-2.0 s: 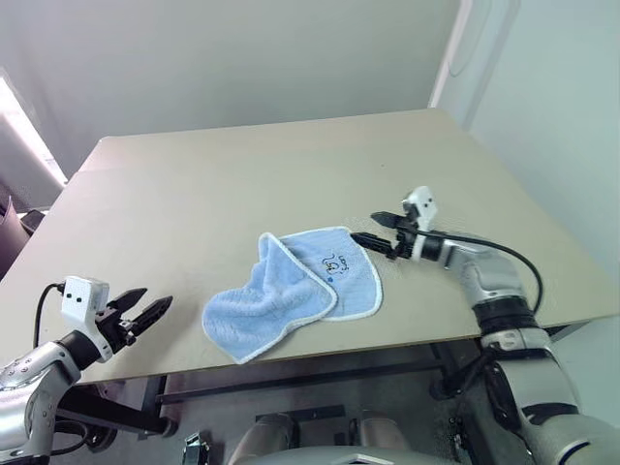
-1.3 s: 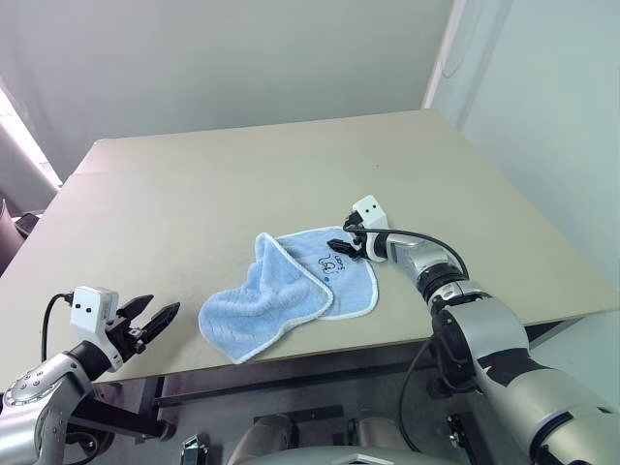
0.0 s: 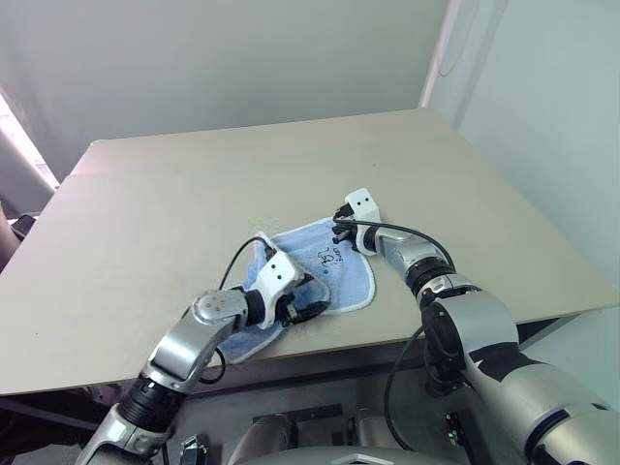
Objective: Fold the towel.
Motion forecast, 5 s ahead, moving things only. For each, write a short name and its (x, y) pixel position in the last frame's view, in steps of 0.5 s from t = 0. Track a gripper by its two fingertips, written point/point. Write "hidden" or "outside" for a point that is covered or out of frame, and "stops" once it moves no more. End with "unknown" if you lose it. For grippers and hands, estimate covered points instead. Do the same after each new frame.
light blue towel: (290, 287) (289, 286) (285, 267) (278, 221) (270, 158) (269, 211) (267, 264) (274, 287) (282, 284) stops
left gripper: (314, 277)/(329, 303) (318, 290)/(327, 302) (285, 268)/(287, 272) (207, 202)/(209, 205) (138, 122)/(140, 126) (127, 191)/(131, 194) (117, 259)/(121, 262) (130, 279)/(135, 281) (149, 250)/(166, 259) (146, 238)/(177, 254) (166, 255)/(195, 275)
right gripper: (334, 219)/(332, 229) (335, 217)/(333, 227) (344, 200)/(341, 209) (365, 159)/(361, 166) (390, 105)/(387, 109) (394, 177)/(389, 183) (398, 250)/(391, 256) (399, 276)/(392, 280) (395, 262)/(381, 270) (397, 263)/(388, 268) (410, 279)/(411, 286)

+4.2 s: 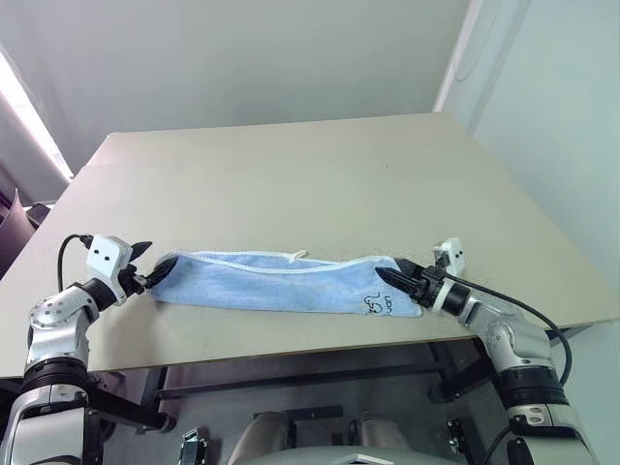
light blue towel: (285, 284) (285, 284) (285, 284) (284, 284) (285, 282) (333, 281) (341, 279) (317, 283) (306, 286) stops
left gripper: (152, 242)/(178, 256) (142, 234)/(175, 253) (182, 268)/(208, 290) (209, 285)/(231, 309) (216, 287)/(239, 312) (215, 286)/(239, 310) (216, 282)/(239, 306) (216, 287)/(239, 311) (214, 290)/(237, 314) (210, 289)/(234, 312) (218, 289)/(238, 308)
right gripper: (393, 259)/(375, 268) (400, 265)/(397, 268) (416, 288)/(421, 298) (401, 292)/(410, 306) (394, 288)/(400, 296) (448, 279)/(451, 281) (432, 256)/(435, 258) (361, 279)/(361, 282) (331, 260)/(328, 271) (321, 262)/(317, 283) (316, 269)/(309, 291)

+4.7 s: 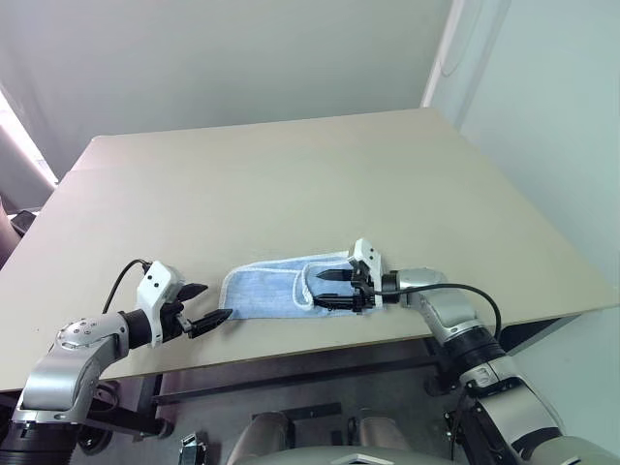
light blue towel: (304, 288) (308, 287) (312, 287) (313, 287) (307, 288) (281, 289) (266, 291) (255, 293) (254, 287) (257, 286) (260, 289)
left gripper: (208, 287)/(232, 310) (225, 291)/(241, 306) (242, 295)/(250, 303) (252, 298)/(255, 300) (243, 301)/(246, 303) (233, 299)/(235, 301) (243, 299)/(245, 301) (259, 300)/(261, 302) (262, 277)/(270, 293) (240, 235)/(252, 249) (271, 262)/(282, 279)
right gripper: (316, 275)/(310, 300) (316, 264)/(308, 285) (316, 253)/(306, 270) (318, 245)/(305, 258) (323, 240)/(308, 252) (335, 245)/(320, 256) (346, 253)/(330, 263) (356, 262)/(338, 271) (356, 260)/(338, 269) (333, 254)/(324, 287) (338, 256)/(326, 286)

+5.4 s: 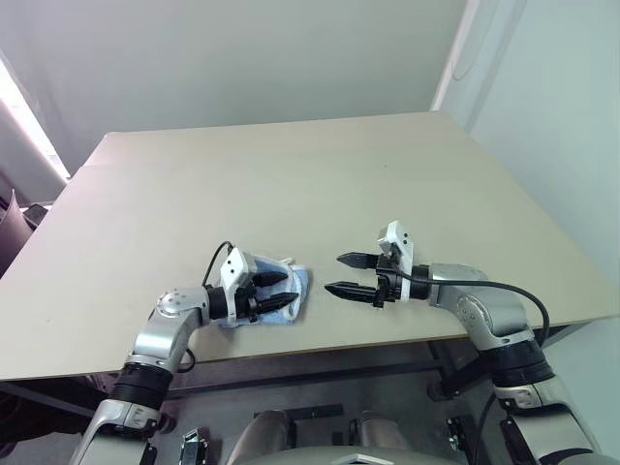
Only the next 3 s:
light blue towel: (260, 291) (252, 290) (250, 290) (252, 286) (261, 267) (283, 241) (306, 214)
left gripper: (288, 275)/(298, 294) (241, 266)/(252, 289) (210, 301)/(222, 324) (210, 294)/(223, 314) (208, 294)/(222, 313) (203, 298)/(217, 315) (198, 301)/(213, 318)
right gripper: (336, 259)/(324, 286) (305, 295)/(297, 303) (286, 292)/(280, 297) (280, 288)/(276, 291) (281, 264)/(279, 266) (295, 242)/(295, 246) (309, 221)/(312, 225)

